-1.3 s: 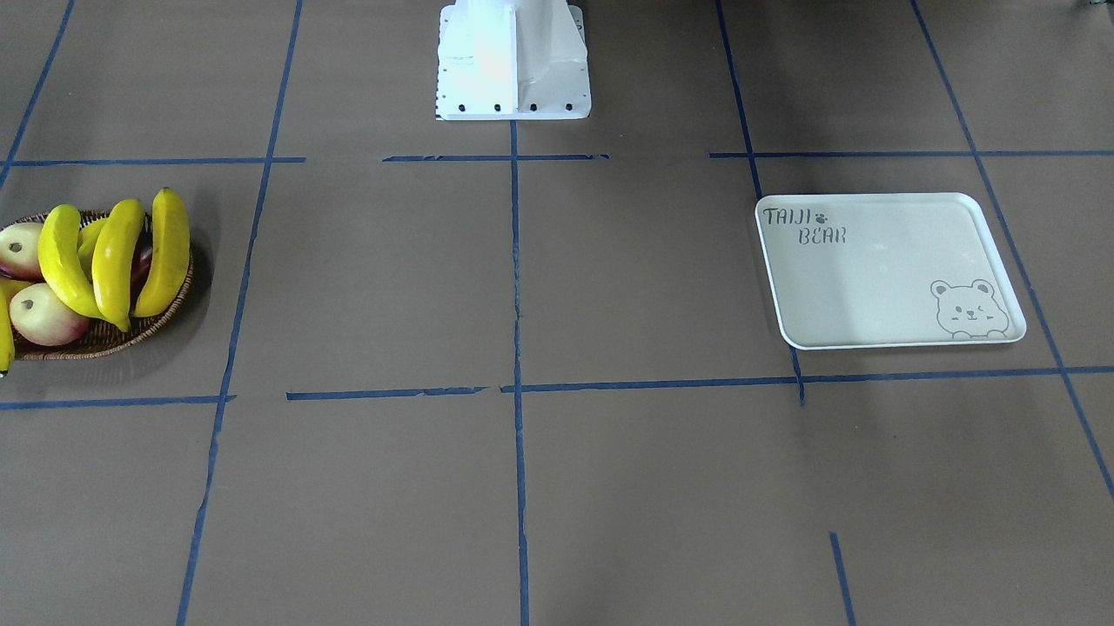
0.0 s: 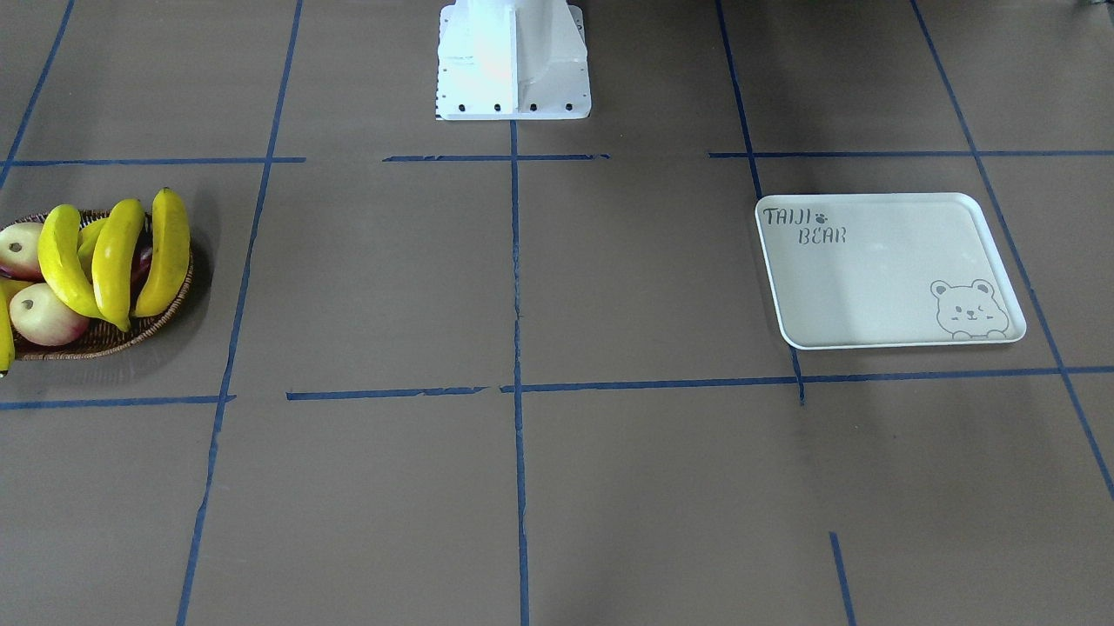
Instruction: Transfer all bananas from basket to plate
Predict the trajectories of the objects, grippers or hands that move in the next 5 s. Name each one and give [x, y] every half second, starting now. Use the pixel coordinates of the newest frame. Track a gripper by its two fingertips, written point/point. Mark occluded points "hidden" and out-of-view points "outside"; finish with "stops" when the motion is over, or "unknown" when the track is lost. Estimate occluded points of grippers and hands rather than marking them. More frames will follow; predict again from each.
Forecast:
robot's right gripper: outside outside outside outside outside [13, 249]/outside [19, 253]/outside [17, 257]/outside [6, 264]/outside outside outside

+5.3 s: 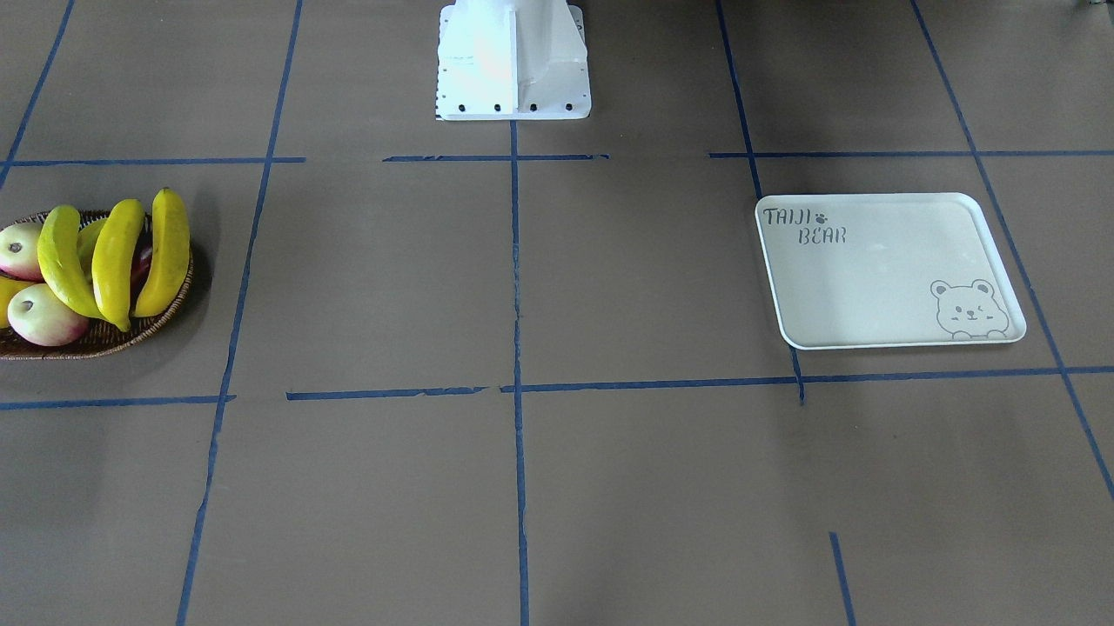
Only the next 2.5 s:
yellow banana: hidden hidden [379, 235] [418, 219] [469, 197] [520, 176]
robot's left gripper: outside outside/[1112, 267] [1043, 294]/[995, 294] [868, 277]/[823, 276] [738, 247]/[699, 243] [625, 213]/[589, 204]
robot's right gripper: outside [162, 233]/[133, 249] [366, 184]/[337, 199] [493, 143]/[465, 161] [545, 119]/[519, 139] [549, 116]/[523, 136]

